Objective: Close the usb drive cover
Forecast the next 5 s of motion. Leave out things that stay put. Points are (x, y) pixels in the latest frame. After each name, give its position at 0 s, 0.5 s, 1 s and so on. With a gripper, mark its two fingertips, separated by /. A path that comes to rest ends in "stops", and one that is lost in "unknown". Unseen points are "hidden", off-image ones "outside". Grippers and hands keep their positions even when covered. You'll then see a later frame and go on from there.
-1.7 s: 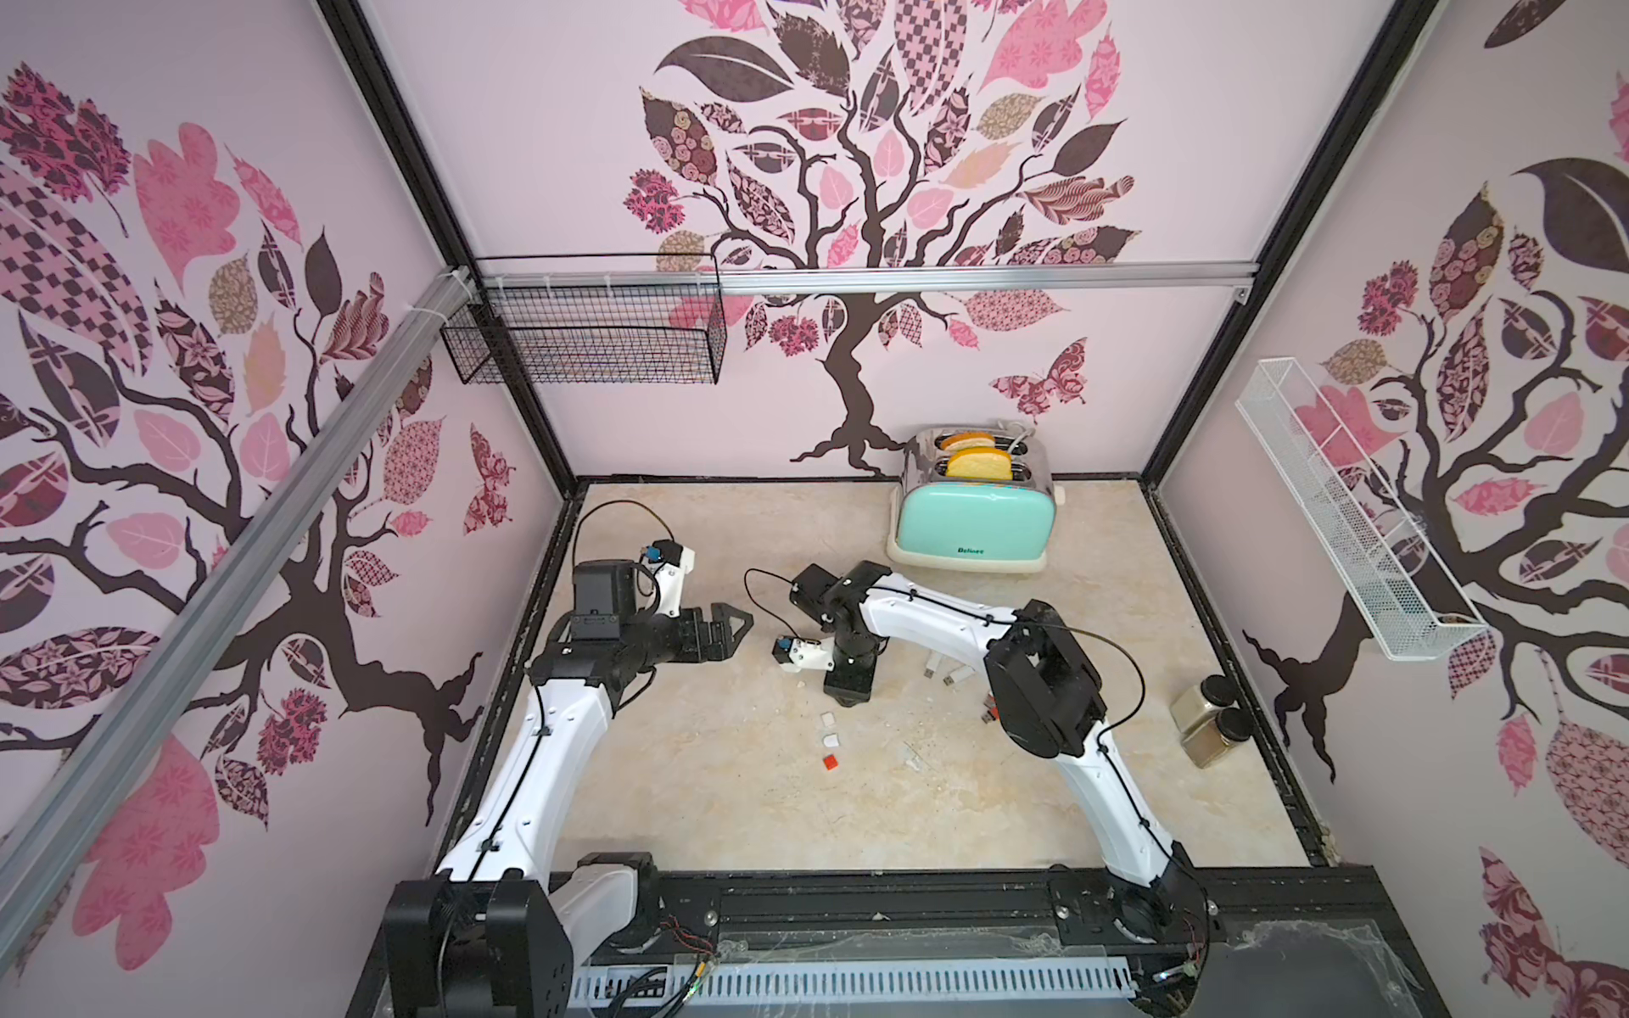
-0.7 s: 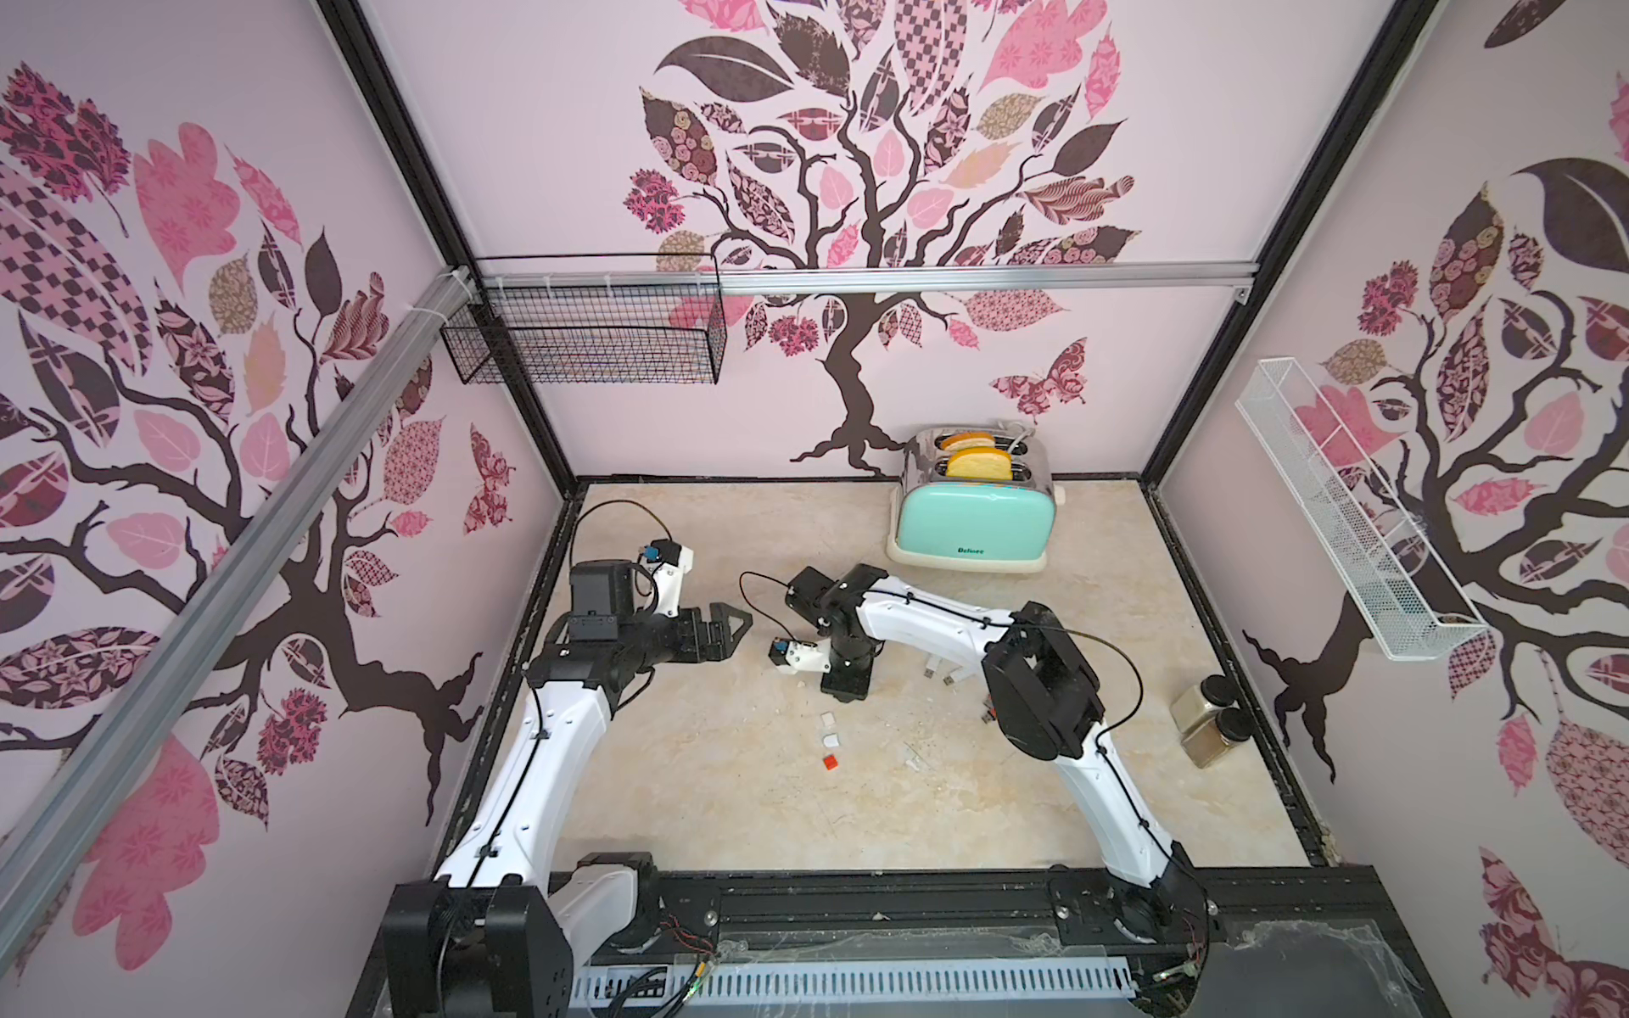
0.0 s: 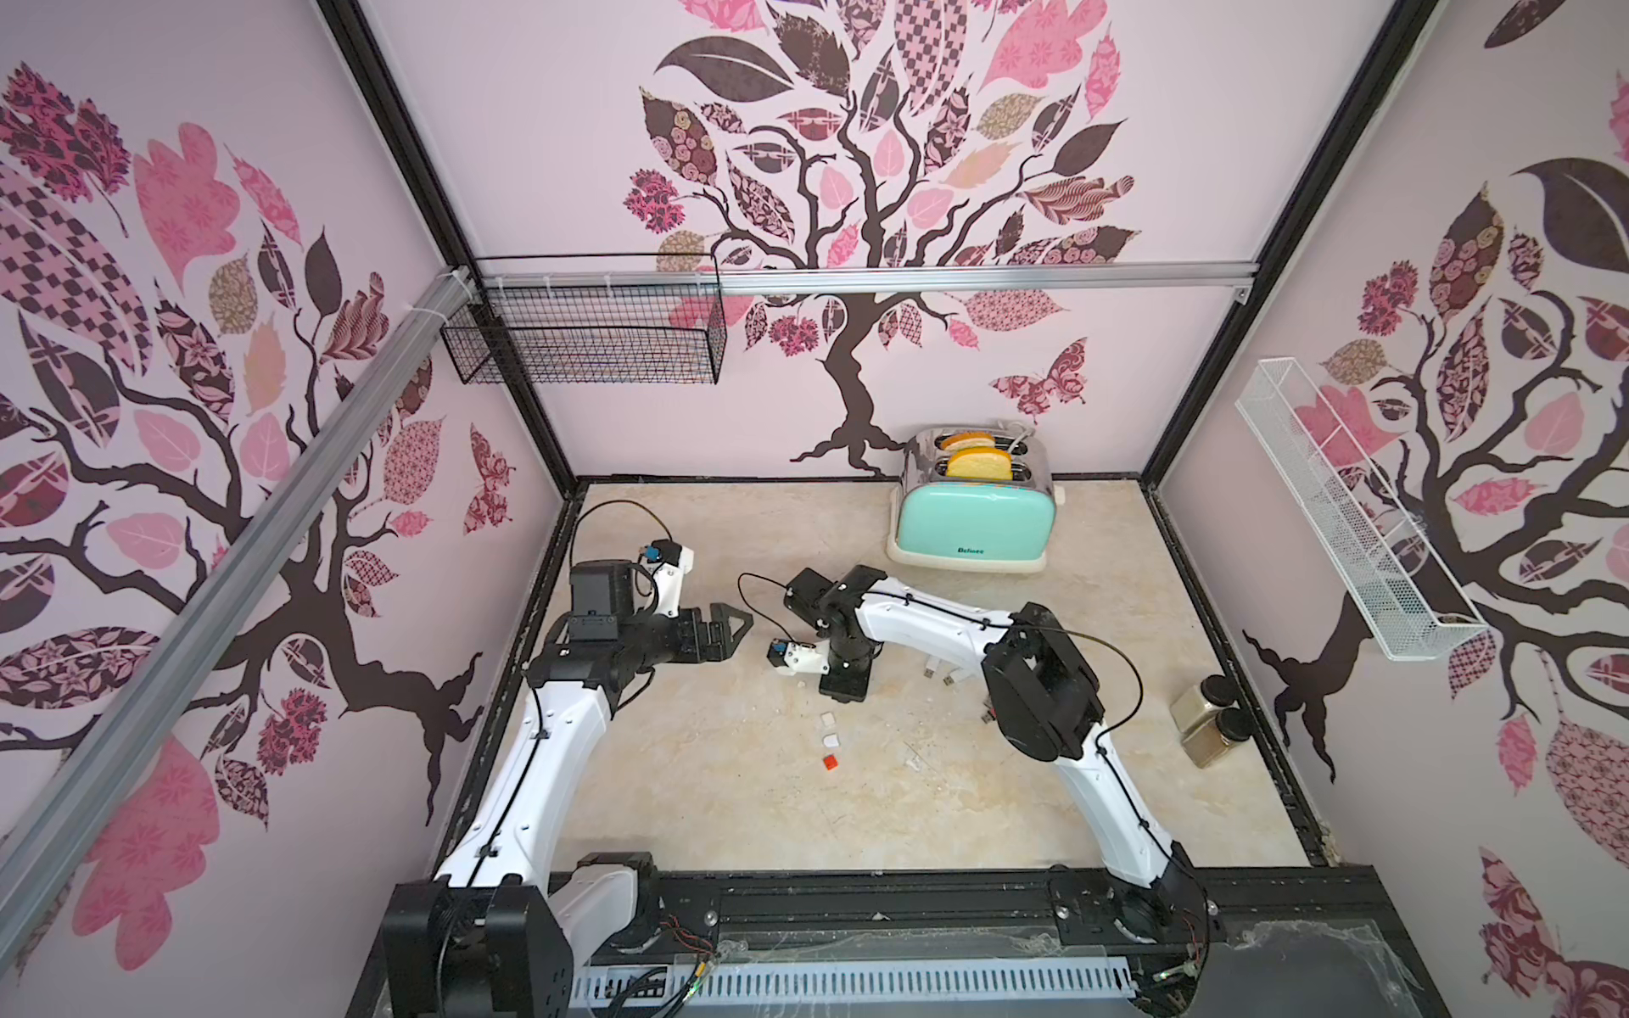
clear usb cap: (840, 700) (851, 680) (846, 675) (830, 671) (822, 665) (824, 663) (827, 659) (824, 654) (822, 654) (814, 650) (808, 645)
robot's left gripper: (698, 620)/(750, 620) (700, 615)/(750, 608) (754, 631)/(790, 615) (791, 648)/(815, 636) (813, 658)/(830, 652) (824, 659)/(827, 657) (821, 659)/(825, 657) (816, 650)/(820, 649) (812, 652)/(816, 651) (805, 647)/(808, 646) (800, 643)/(804, 642)
robot's right gripper: (842, 702)/(844, 691) (854, 680)/(857, 669) (851, 681)/(856, 670) (833, 671)/(839, 661) (824, 674)/(830, 663) (823, 673)/(829, 663) (835, 679)/(850, 656) (880, 656)/(918, 628) (896, 631)/(935, 618) (908, 636)/(935, 629) (920, 645)/(940, 641)

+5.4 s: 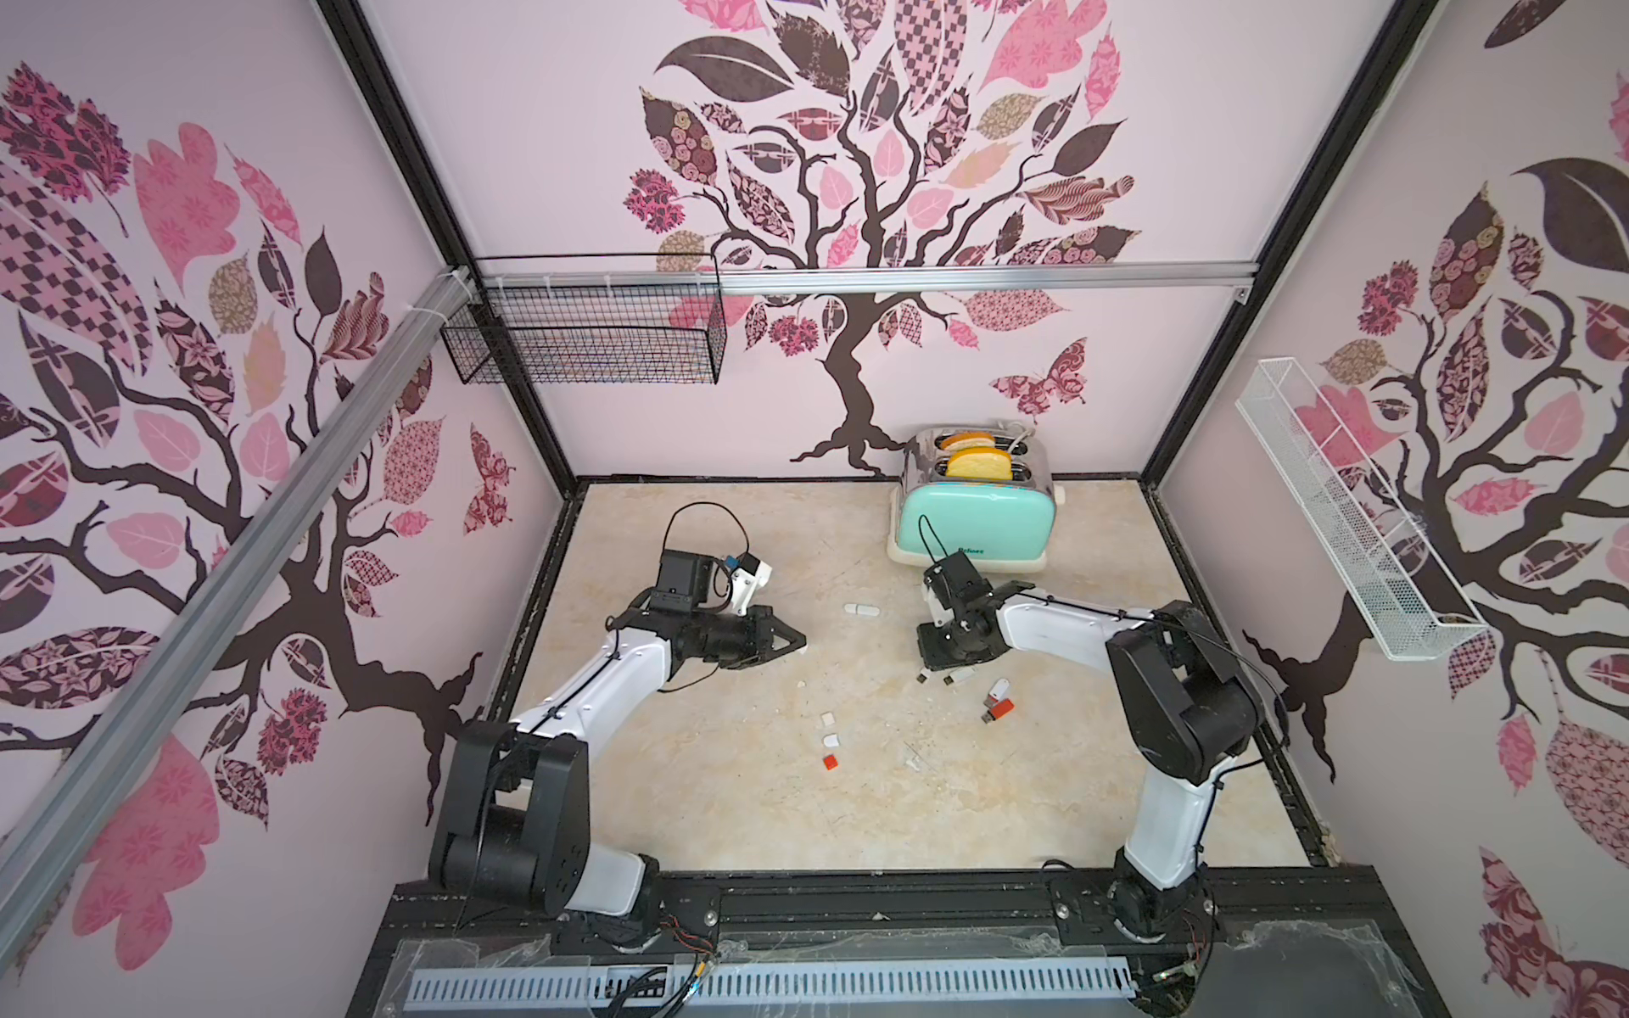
white usb drive: (926, 669) (914, 692) (909, 702) (909, 702) hidden hidden hidden hidden (886, 700) (869, 703) (859, 700)
clear usb cap: (807, 644) (805, 644) (804, 644) (804, 644) (804, 644) (804, 644) (804, 644) (804, 644) (818, 654) (837, 663) (846, 671)
robot's left gripper: (799, 642)/(802, 641) (798, 641)/(801, 640) (797, 641)/(801, 640) (797, 641)/(800, 640) (797, 643)/(800, 642) (796, 644)/(799, 643) (795, 644)/(799, 642) (795, 643)/(798, 642) (807, 651)/(811, 650) (831, 660)/(834, 658) (842, 674)/(846, 672)
robot's right gripper: (924, 658)/(940, 655) (913, 681)/(929, 678) (918, 708)/(937, 705) (912, 715)/(941, 704) (913, 731)/(934, 715) (912, 723)/(926, 709) (914, 725)/(926, 712) (919, 723)/(926, 715) (895, 704)/(902, 697) (862, 713)/(867, 706) (856, 709)/(862, 702)

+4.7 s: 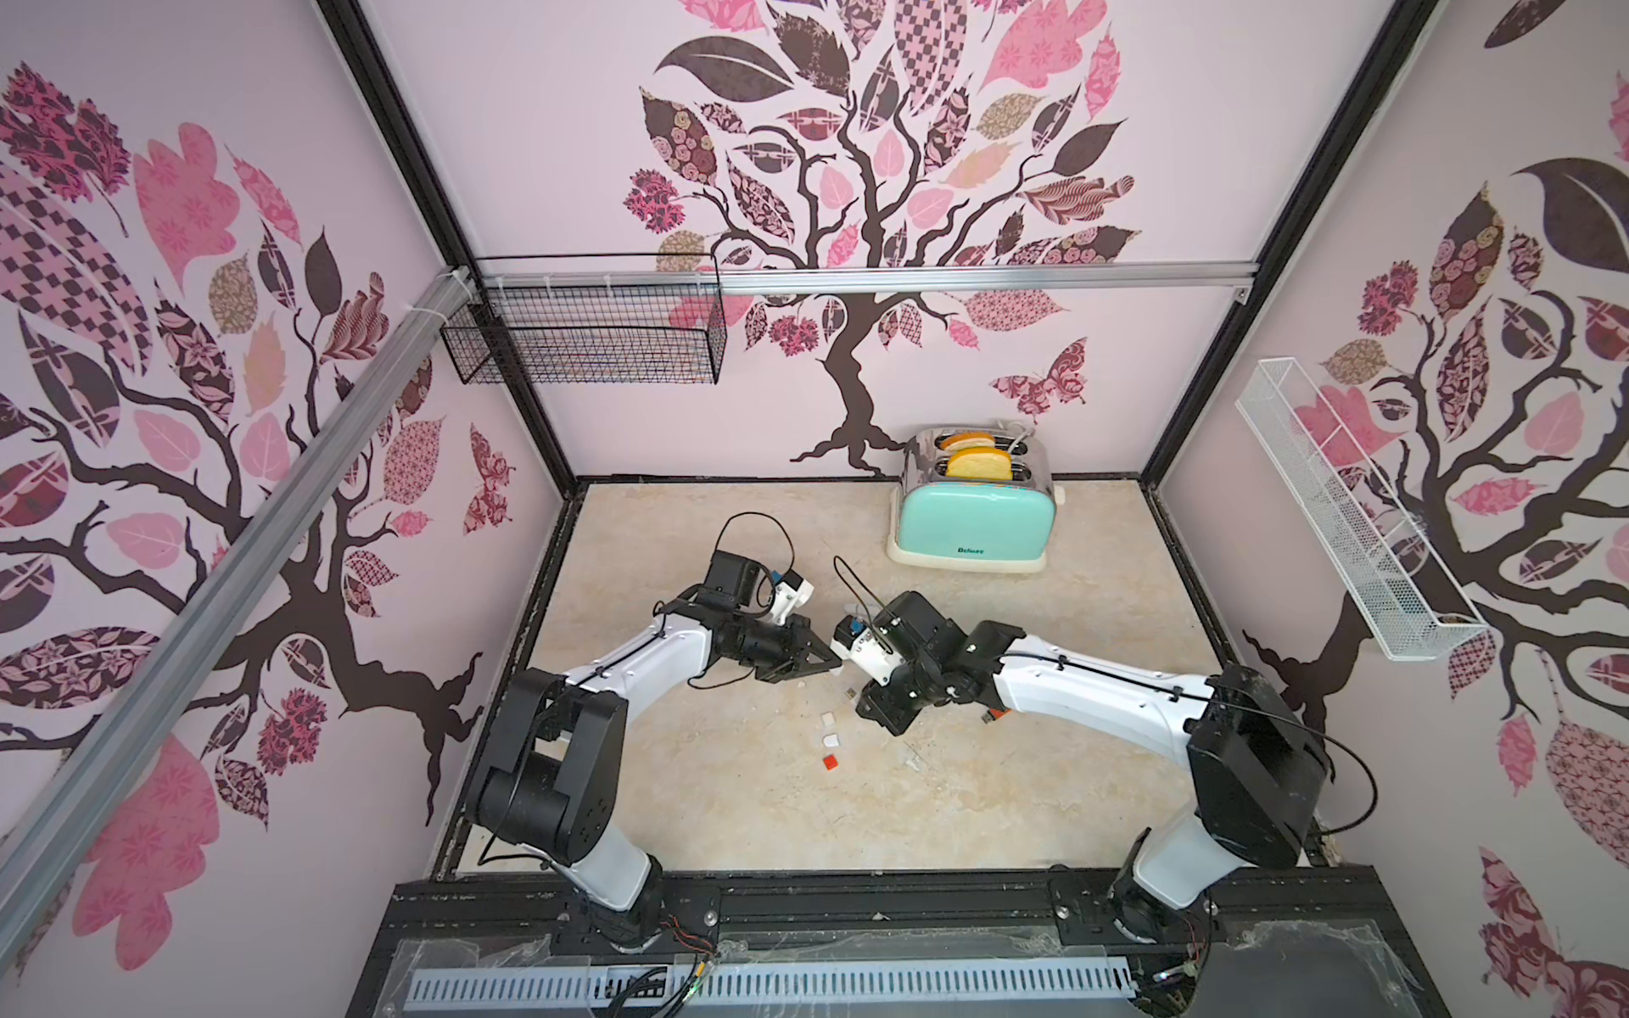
white usb drive: (860, 705) (858, 698) (855, 697) (855, 695) (855, 694) (855, 688) (855, 680) (851, 680) (868, 664) (877, 646) (870, 632)
clear usb cap: (843, 664) (847, 674) (848, 674) (848, 674) (851, 676) (853, 671) (855, 662) (850, 664) (863, 652) (869, 636) (863, 624)
robot's left gripper: (835, 664)/(839, 662) (842, 675)/(846, 673) (839, 675)/(843, 673) (840, 675)/(843, 673) (844, 676)/(848, 675) (846, 673)/(850, 672) (847, 662)/(851, 662) (847, 667)/(851, 666) (803, 643)/(825, 639) (747, 634)/(788, 628) (712, 629)/(763, 626)
robot's right gripper: (859, 713)/(865, 705) (856, 705)/(863, 698) (854, 706)/(861, 698) (852, 703)/(858, 696) (853, 698)/(860, 690) (853, 693)/(860, 685) (852, 681)/(859, 674) (854, 684)/(861, 676) (870, 650)/(876, 642) (887, 650)/(894, 642) (872, 621)/(877, 613)

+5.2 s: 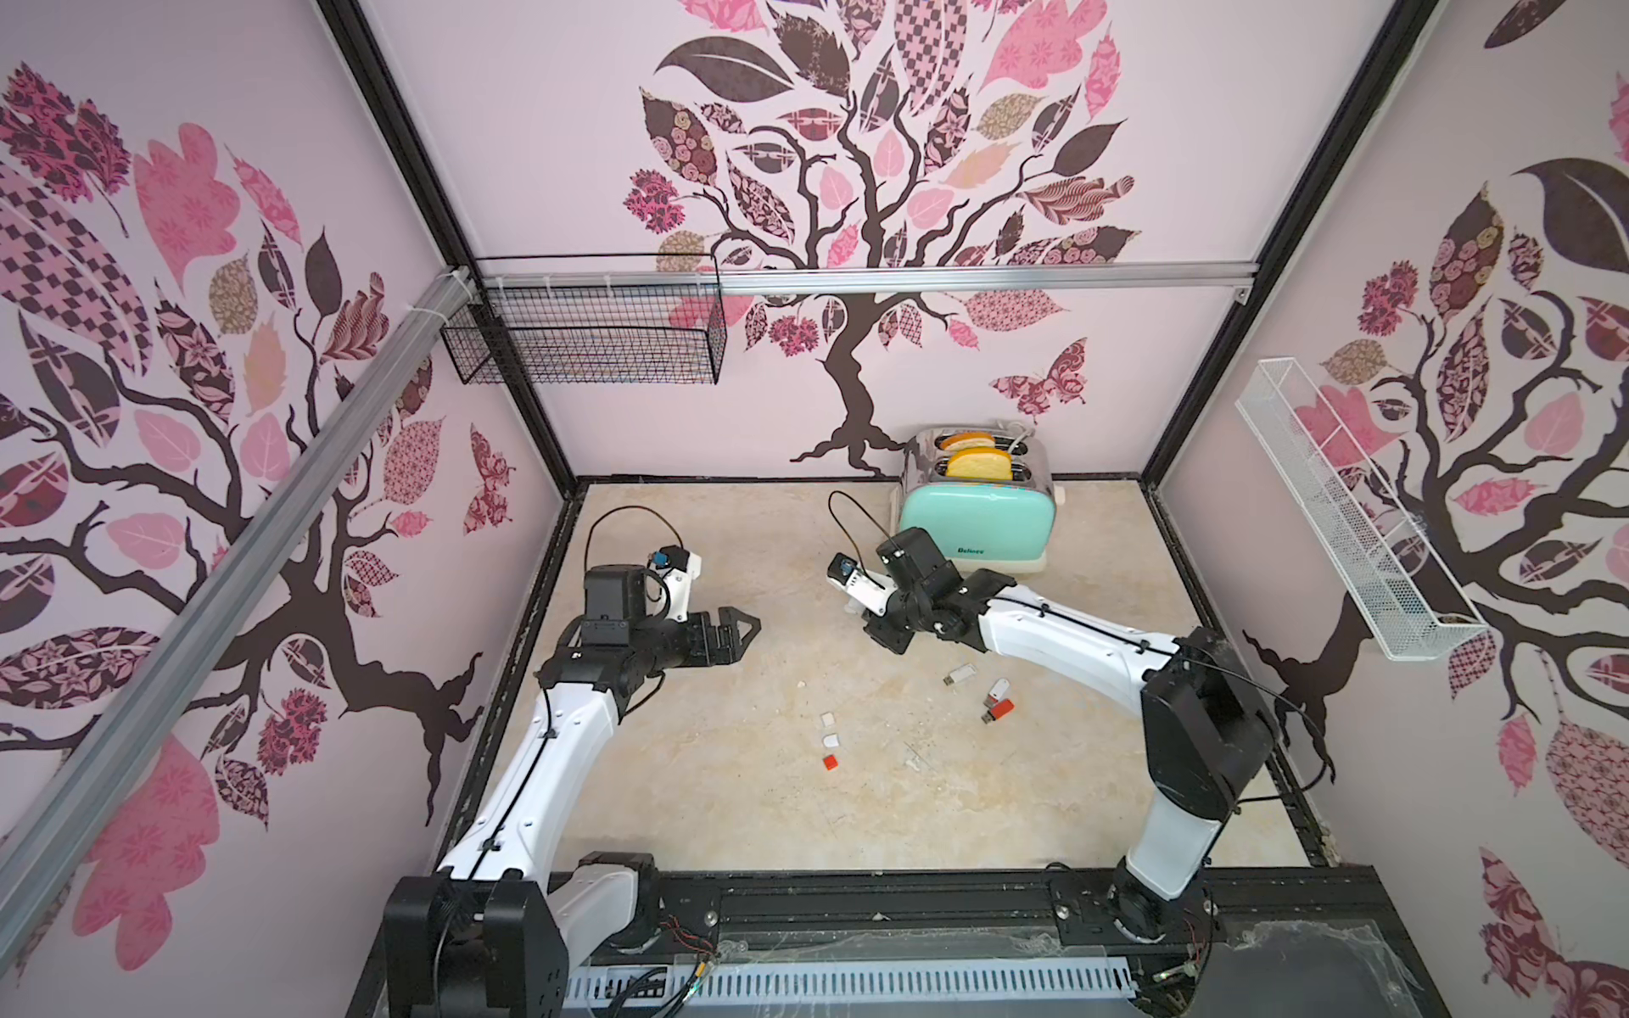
robot's right gripper: (866, 615)/(871, 606) (857, 613)/(860, 604) (862, 638)/(864, 630) (863, 643)/(865, 634) (863, 650)/(869, 623) (866, 679)/(878, 622) (851, 694)/(864, 636) (848, 717)/(853, 674) (843, 727)/(841, 694) (840, 727)/(838, 701) (836, 728)/(834, 707)

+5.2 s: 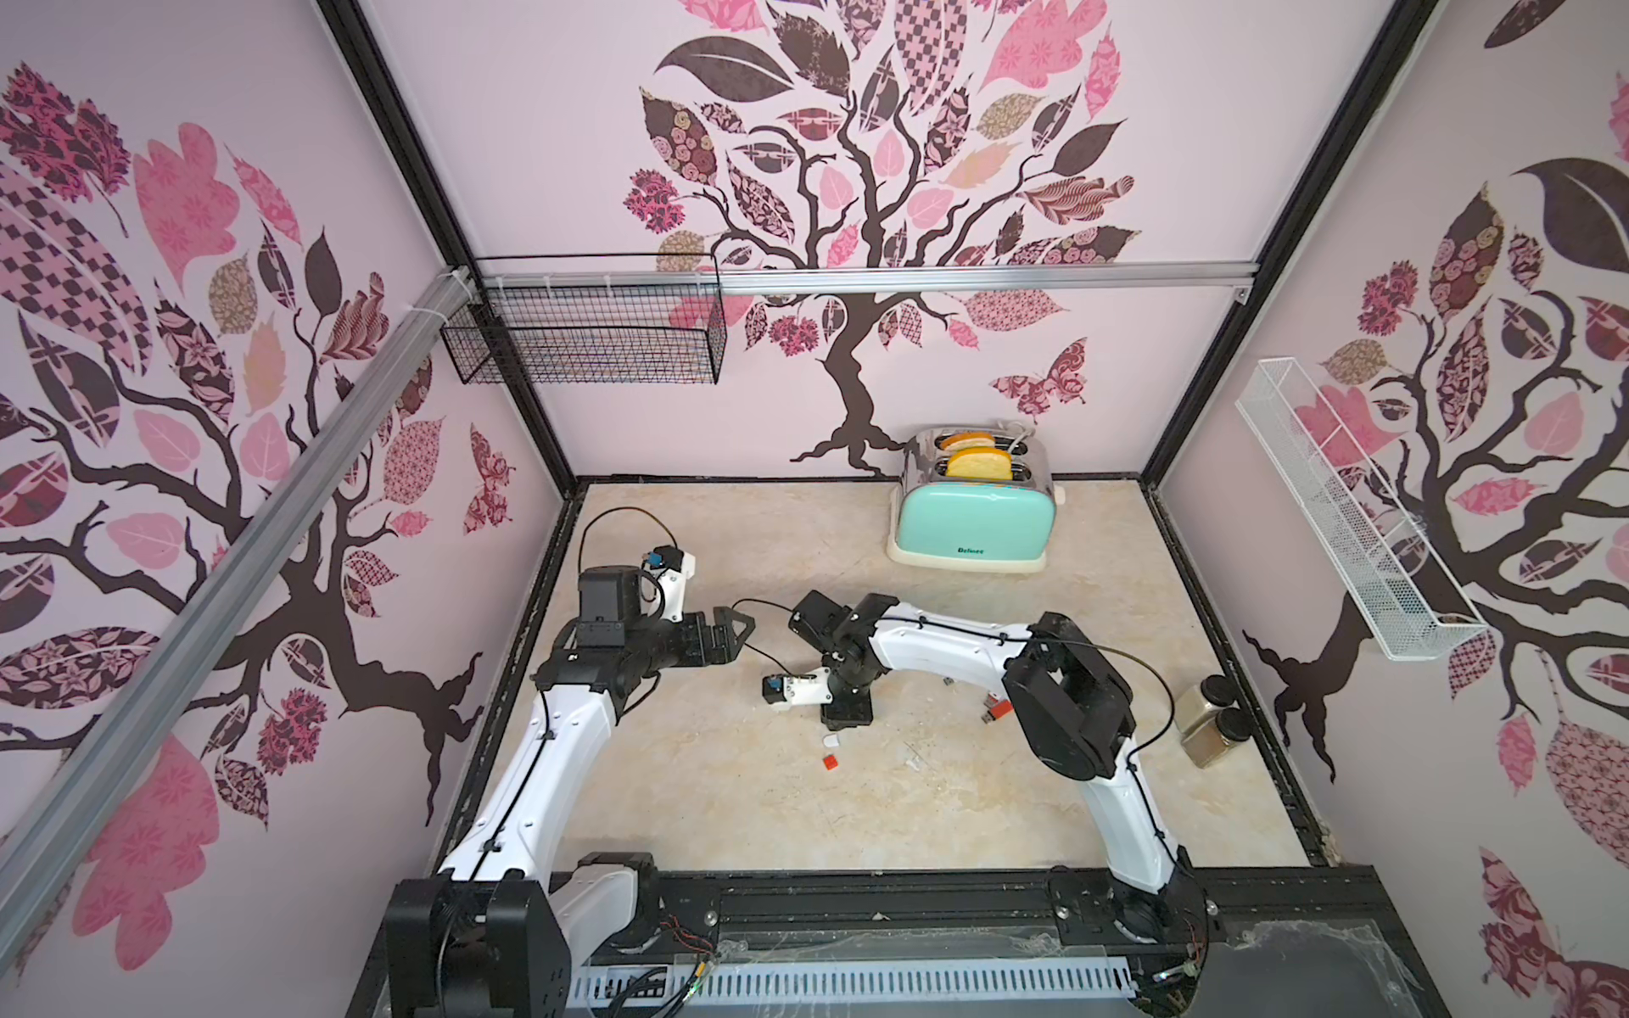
clear usb cap: (827, 720) (827, 720) (830, 717) (842, 700) (845, 689) (841, 684) (837, 679) (831, 677) (835, 675) (828, 661) (823, 663)
robot's left gripper: (699, 626)/(752, 623) (700, 626)/(753, 623) (699, 626)/(752, 623) (706, 627)/(757, 622) (735, 635)/(779, 627) (775, 648)/(806, 638) (811, 672)/(835, 666) (829, 675)/(842, 672) (832, 676)/(835, 675) (819, 658)/(822, 657) (813, 663)/(817, 663)
robot's right gripper: (834, 731)/(832, 710) (832, 729)/(830, 714) (832, 726)/(831, 716) (849, 713)/(849, 704) (860, 684)/(861, 674) (863, 696)/(867, 686) (838, 684)/(843, 674) (833, 684)/(837, 674) (833, 685)/(838, 675) (866, 682)/(897, 643) (903, 645)/(947, 622)

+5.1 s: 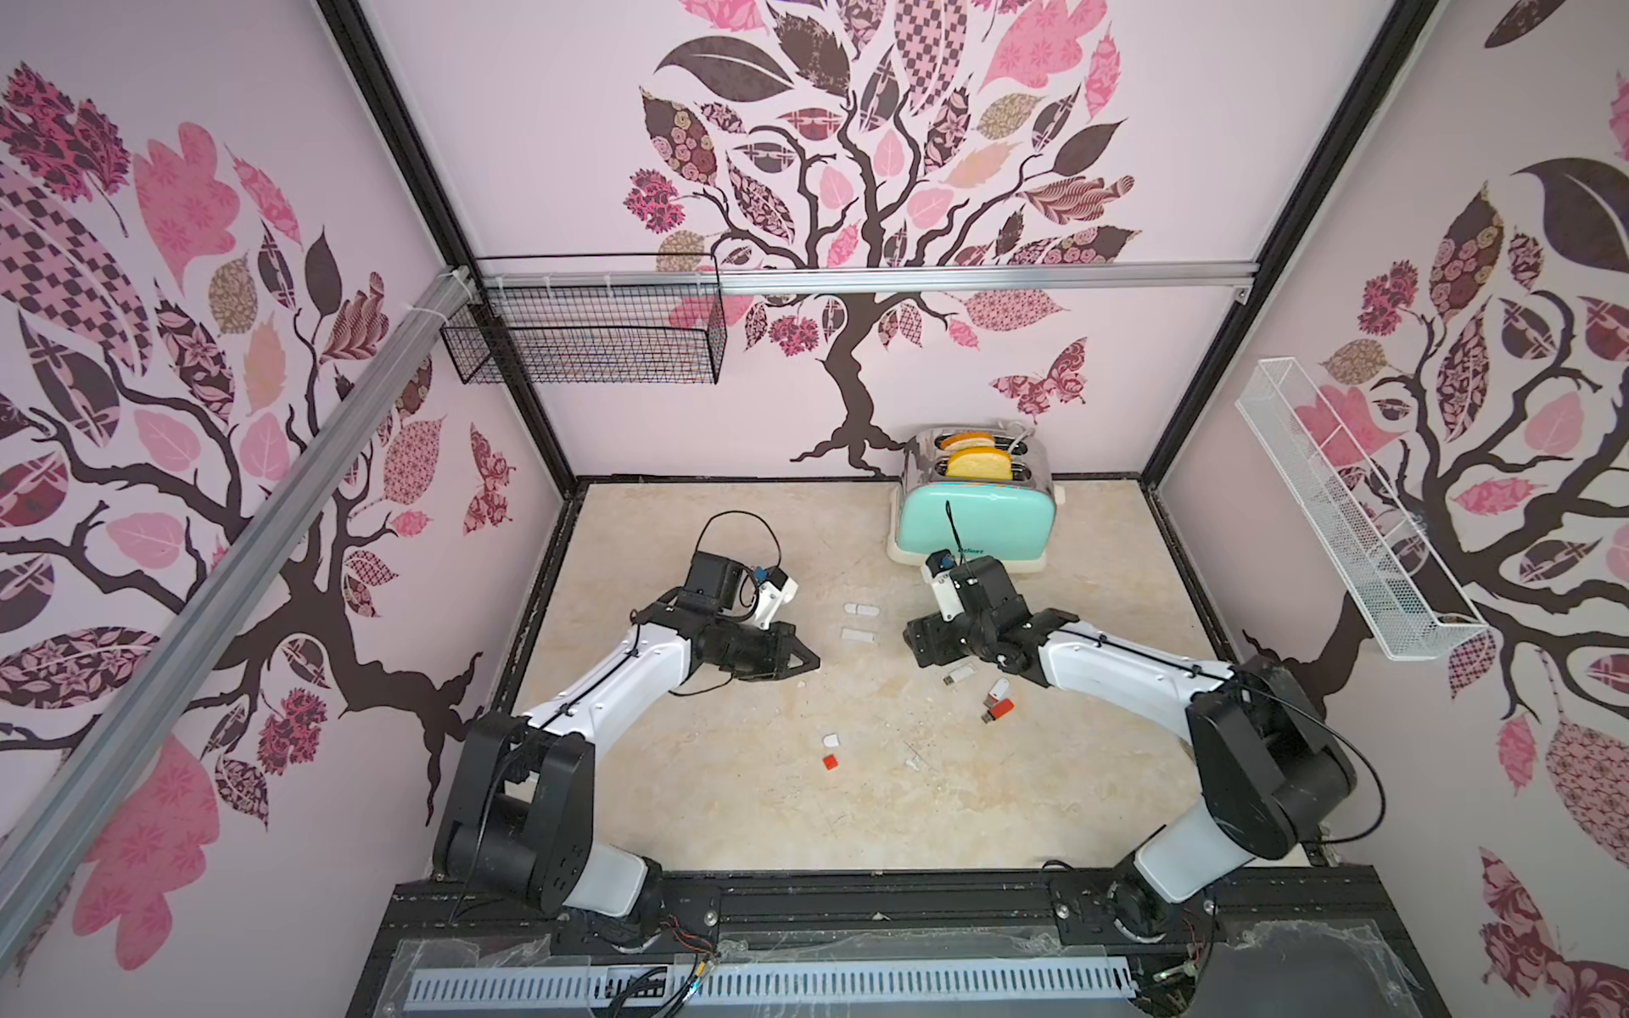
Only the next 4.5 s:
white usb drive: (957, 674) (957, 674) (957, 674) (957, 674) hidden hidden hidden hidden hidden (906, 692)
robot's right gripper: (906, 635)/(951, 619) (909, 638)/(953, 630) (916, 653)/(960, 647) (921, 659)/(963, 654) (926, 672)/(966, 670) (935, 689)/(973, 684) (950, 687)/(974, 679) (951, 692)/(969, 683) (951, 692)/(960, 687) (920, 692)/(928, 687)

